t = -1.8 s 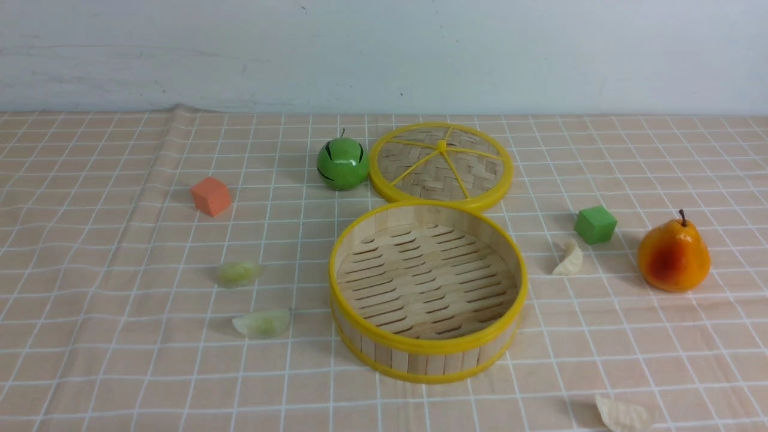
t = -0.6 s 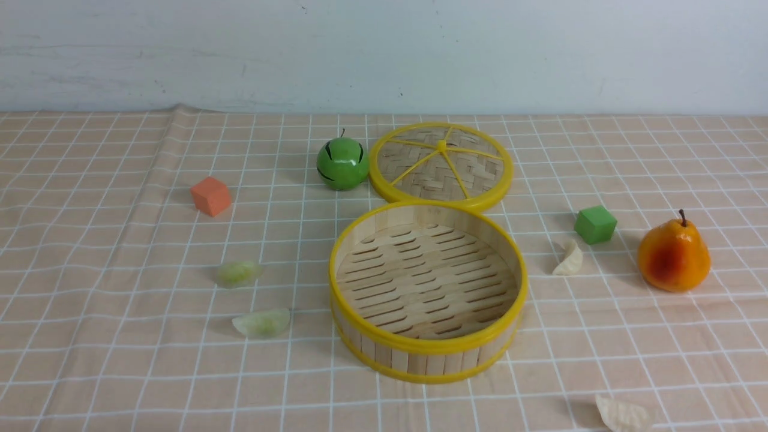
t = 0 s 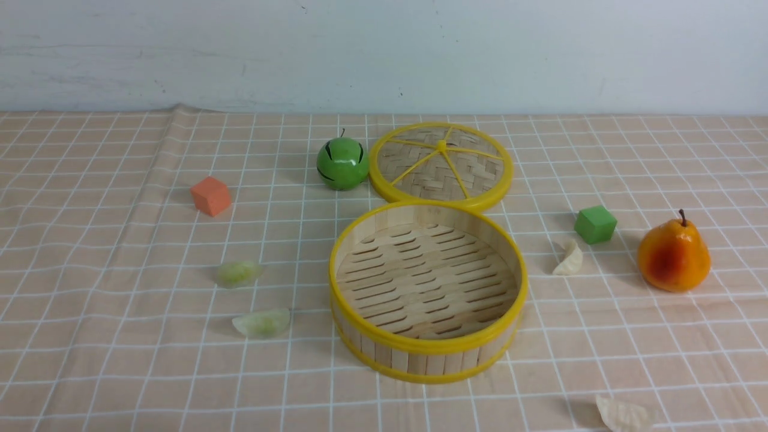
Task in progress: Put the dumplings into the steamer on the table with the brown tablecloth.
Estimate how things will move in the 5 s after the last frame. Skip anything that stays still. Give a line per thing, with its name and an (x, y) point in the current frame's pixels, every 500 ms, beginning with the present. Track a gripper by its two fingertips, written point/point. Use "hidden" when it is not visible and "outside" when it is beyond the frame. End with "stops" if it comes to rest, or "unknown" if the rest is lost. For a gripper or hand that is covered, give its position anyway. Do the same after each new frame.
green dumpling: (239, 274) (239, 274) (239, 271) (239, 269) (239, 265) (239, 252) (243, 255) (255, 252) (346, 226) (383, 240) (386, 256)
robot's left gripper: outside outside outside (226, 266)/(227, 266) (247, 247)/(285, 248) (238, 227)/(271, 230) (233, 248)/(261, 252) (252, 252)/(260, 253) (327, 192)/(327, 192) (389, 253)/(390, 253) (334, 173)/(377, 183)
robot's right gripper: outside outside outside outside outside outside outside outside outside outside/(657, 431) outside

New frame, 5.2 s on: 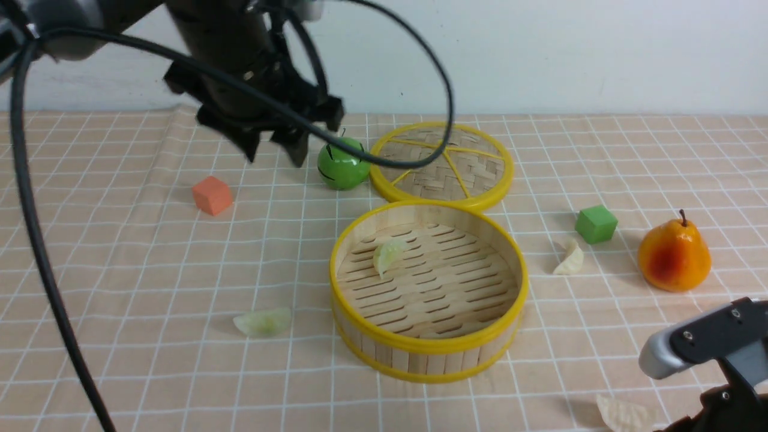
green dumpling: (263, 323) (263, 323) hidden (271, 287) hidden hidden (380, 294) stops
robot's left gripper: (263, 147)/(307, 155) (237, 298)/(268, 314) (262, 327)/(277, 335) (264, 279)/(282, 283) (372, 284)/(390, 289) (363, 290)/(398, 303) (387, 235)/(406, 241) (256, 138)/(256, 138) outside outside outside
robot's right gripper: outside outside outside outside outside outside outside (636, 427)/(641, 423) (609, 375)/(641, 355) outside/(626, 414) (598, 386)/(613, 378)

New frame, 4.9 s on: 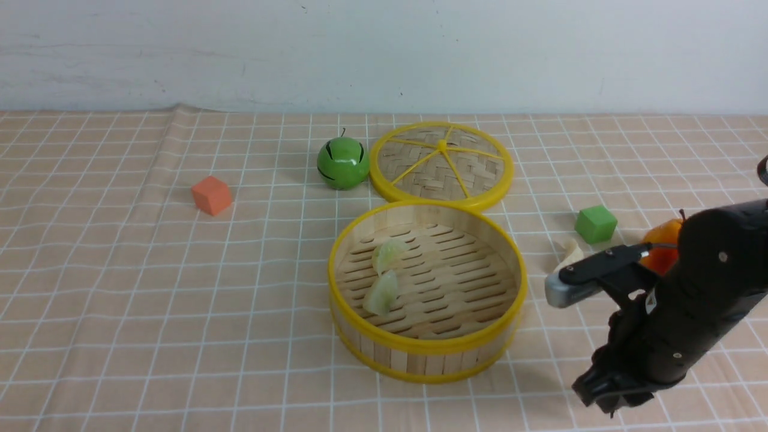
white dumpling: hidden (517, 263) hidden (456, 266) stops
white dumpling: (569, 258) hidden (569, 258) (569, 258) (569, 258) (569, 258) (587, 259) (540, 276) (492, 292) (445, 308) (445, 308)
robot's right gripper: (597, 403)/(612, 394) (493, 266)/(506, 258) (445, 280)/(460, 271) (436, 243)/(464, 229) (555, 212)/(585, 208) (545, 255)/(574, 254) (567, 260)/(584, 256) (447, 281)/(460, 270) (432, 310)/(454, 292) (515, 138)/(527, 130) (707, 174)/(707, 174)

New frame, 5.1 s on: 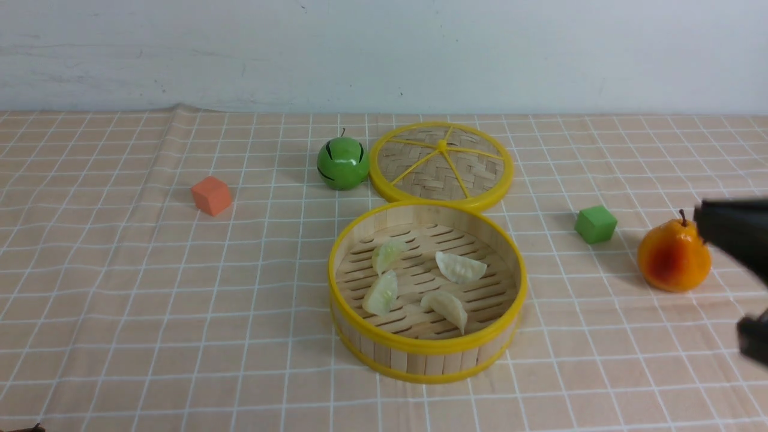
robot's right gripper: (698, 206)/(698, 206) (670, 431)/(672, 429) outside outside outside outside stops

